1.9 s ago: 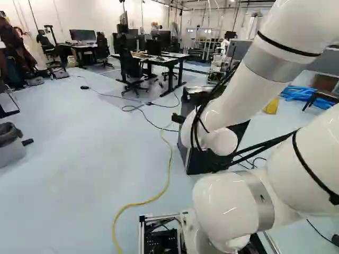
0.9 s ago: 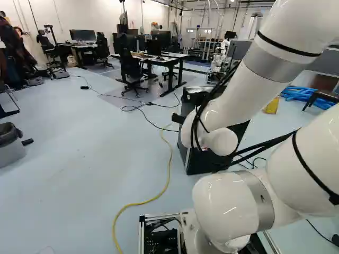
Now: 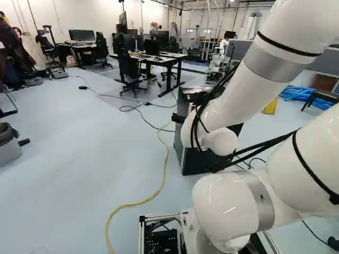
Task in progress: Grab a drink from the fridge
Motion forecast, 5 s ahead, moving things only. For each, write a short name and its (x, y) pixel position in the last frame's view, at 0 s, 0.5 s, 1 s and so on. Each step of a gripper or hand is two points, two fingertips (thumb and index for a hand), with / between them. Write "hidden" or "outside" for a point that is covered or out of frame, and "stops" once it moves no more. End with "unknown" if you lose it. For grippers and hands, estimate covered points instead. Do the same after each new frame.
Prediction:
human hand on the left: outside outside outside outside outside outside outside outside (1, 232)/(6, 239) (5, 227)/(14, 231) (9, 223)/(21, 224)
robot's right gripper: (175, 114)/(198, 113) (175, 114)/(198, 113) (173, 113)/(195, 112) (171, 108)/(193, 108) (172, 105)/(195, 108) (174, 105)/(196, 109) (177, 106)/(199, 112) (181, 109)/(202, 116) (177, 112)/(197, 118) stops

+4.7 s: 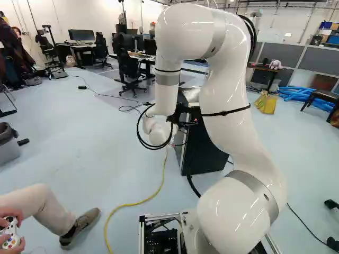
black mini fridge door: (211, 141) (211, 141) (211, 141) (211, 141) (211, 141) (211, 141) (212, 144) (214, 147) stops
human hand on the left: (8, 224)/(19, 225) (10, 223)/(22, 223) (13, 222)/(24, 221) (15, 221)/(26, 220) (13, 222)/(26, 220) stops
human hand on the right: (8, 236)/(23, 238) (12, 234)/(26, 236) (15, 232)/(29, 235) (19, 231)/(32, 233) stops
robot's right gripper: (177, 114)/(196, 121) (179, 111)/(197, 119) (183, 111)/(201, 119) (187, 110)/(204, 119) (189, 109)/(205, 119) (191, 109)/(208, 119) (194, 113)/(212, 122) (194, 113)/(213, 123) (196, 115)/(215, 124) (199, 117)/(219, 126) (203, 119)/(224, 129)

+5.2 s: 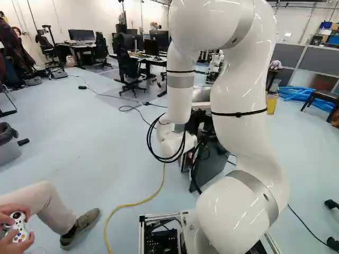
black mini fridge door: (216, 149) (217, 150) (218, 151) (222, 152) (227, 155) (235, 157) (244, 158) (252, 158) (258, 157) (263, 156) (266, 155)
robot's right gripper: (205, 121)/(227, 130) (209, 122)/(231, 132) (213, 125)/(235, 137) (218, 130)/(239, 144) (231, 133)/(250, 150) (244, 135)/(261, 155) (255, 134)/(267, 155) (264, 134)/(271, 155) (272, 133)/(276, 153) (280, 131)/(280, 151) (279, 131)/(284, 152)

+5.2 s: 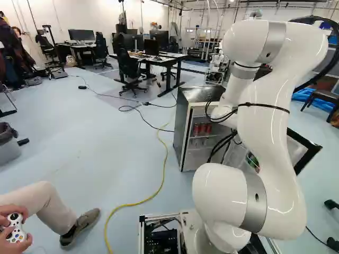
human hand on the left: (8, 223)/(24, 221) (8, 223)/(24, 221) (10, 223)/(24, 220) (10, 224)/(24, 220) (10, 224)/(24, 220) (12, 225)/(24, 220) (12, 225)/(24, 220) (12, 226)/(25, 221) (12, 229)/(25, 225) (11, 232)/(25, 228) (11, 224)/(25, 228)
human hand on the right: (13, 228)/(29, 234) (13, 228)/(29, 234) (12, 229)/(29, 234) (12, 228)/(29, 234) (12, 228)/(29, 233) (11, 228)/(29, 233) (13, 228)/(29, 234) (15, 230)/(30, 235) (14, 233)/(31, 238) (14, 237)/(31, 241) (14, 237)/(31, 240)
robot's right gripper: (275, 129)/(284, 149) (264, 124)/(281, 142) (250, 122)/(271, 137) (235, 122)/(257, 133) (221, 123)/(242, 131) (209, 125)/(229, 130) (200, 127)/(219, 130) (196, 128)/(213, 130) (199, 128)/(215, 130) (201, 125)/(217, 127) (199, 126)/(215, 127)

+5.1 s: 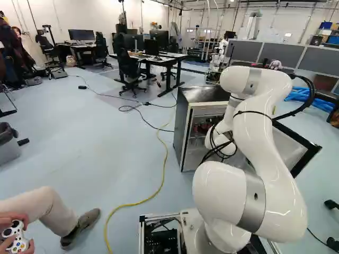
human hand on the left: (11, 223)/(25, 228) (11, 222)/(25, 228) (12, 227)/(25, 227) (13, 231)/(25, 227) (15, 231)/(26, 227) (15, 231)/(26, 228) (15, 229)/(26, 228) (14, 224)/(26, 228) (14, 225)/(26, 228) (14, 228)/(26, 228) (14, 229)/(26, 228)
robot's right gripper: (199, 126)/(215, 127) (199, 126)/(213, 126) (201, 126)/(211, 126) (200, 129)/(210, 130) (198, 132)/(209, 132) (198, 130)/(208, 131) (198, 129)/(208, 130) stops

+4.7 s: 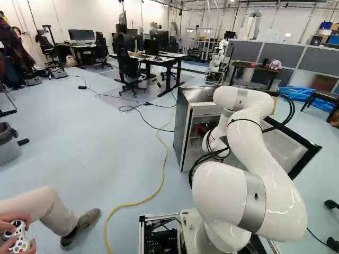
human hand on the right: (16, 238)/(33, 240) (16, 238)/(33, 240) (16, 238)/(33, 240) (16, 238)/(33, 240) (16, 238)/(33, 240) (17, 242)/(33, 241) stops

